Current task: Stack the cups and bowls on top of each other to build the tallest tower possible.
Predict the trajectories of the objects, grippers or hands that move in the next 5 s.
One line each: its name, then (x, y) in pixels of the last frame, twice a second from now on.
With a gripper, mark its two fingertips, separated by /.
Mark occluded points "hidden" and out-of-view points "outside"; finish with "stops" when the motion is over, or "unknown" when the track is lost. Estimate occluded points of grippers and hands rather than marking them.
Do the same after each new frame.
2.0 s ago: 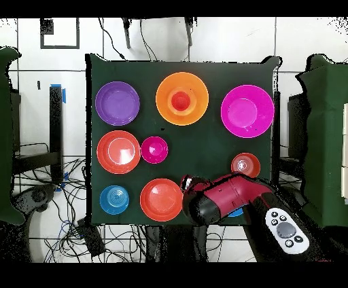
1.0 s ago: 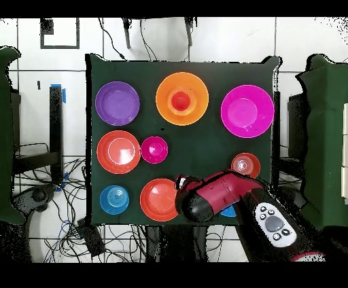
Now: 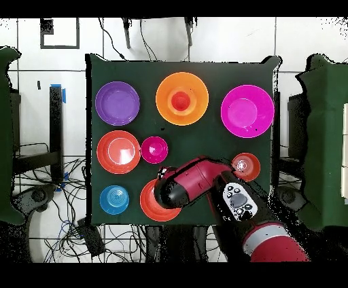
gripper: (169, 168)/(179, 170) (168, 164)/(178, 167) (166, 160)/(176, 163) (164, 156)/(174, 159) (164, 152)/(174, 155) (165, 147)/(174, 150) (164, 149)/(173, 152) (167, 153)/(177, 156) stops

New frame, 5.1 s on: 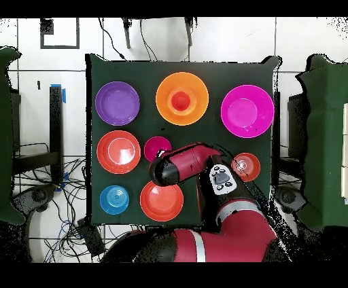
small magenta cup: (158, 149) (156, 149) (156, 148) (155, 151) (154, 157) (154, 159) (154, 158) (154, 156) (154, 146) (154, 141) (156, 140)
gripper: (167, 153)/(177, 156) (166, 153)/(175, 156) (161, 153)/(170, 156) (157, 157)/(166, 160) (158, 160)/(167, 163) (163, 160)/(167, 161) (163, 159)/(167, 161) (163, 158)/(167, 160) (164, 151)/(164, 151) (164, 147)/(164, 147) (165, 147)/(165, 147)

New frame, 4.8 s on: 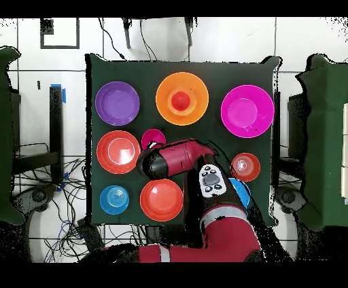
small magenta cup: (154, 141) (159, 138) (164, 136) (166, 135) (168, 135) (171, 133) (172, 123) (173, 115) (174, 113) (177, 115) (178, 118)
gripper: (164, 147)/(164, 147) (169, 144)/(169, 144) (176, 144)/(176, 144) (176, 143)/(176, 143) (179, 143)/(179, 143) (182, 140)/(182, 140) (185, 130)/(185, 130) (185, 122)/(185, 122) (186, 120)/(186, 120) (189, 121)/(189, 121) (191, 125)/(191, 125)

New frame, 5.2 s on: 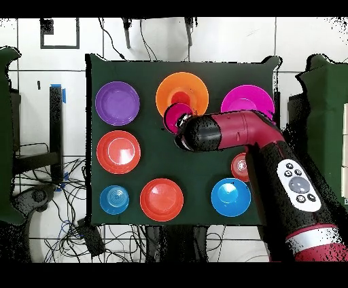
small magenta cup: (179, 118) (180, 113) (181, 107) (181, 104) (181, 105) (181, 105) (181, 107) (182, 106) (184, 100) (184, 95) (182, 93)
gripper: (191, 125)/(191, 125) (191, 120)/(191, 120) (194, 112)/(194, 112) (193, 110)/(193, 110) (192, 111)/(192, 111) (194, 112)/(194, 112) (193, 115)/(193, 115) (194, 114)/(194, 114) (196, 106)/(196, 106) (195, 102)/(195, 102) (194, 99)/(194, 99)

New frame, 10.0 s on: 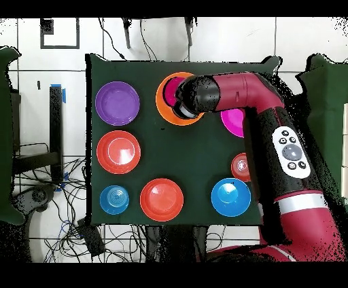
small magenta cup: (178, 92) (179, 92) (182, 98) stops
gripper: (190, 99)/(190, 99) (191, 98)/(191, 98) (190, 98)/(192, 99) (186, 96)/(196, 101) (186, 96)/(196, 101) (186, 96)/(197, 101) (191, 106)/(202, 112) (192, 118)/(203, 124) (186, 129)/(197, 134) (186, 146)/(197, 150) (189, 153)/(199, 157)

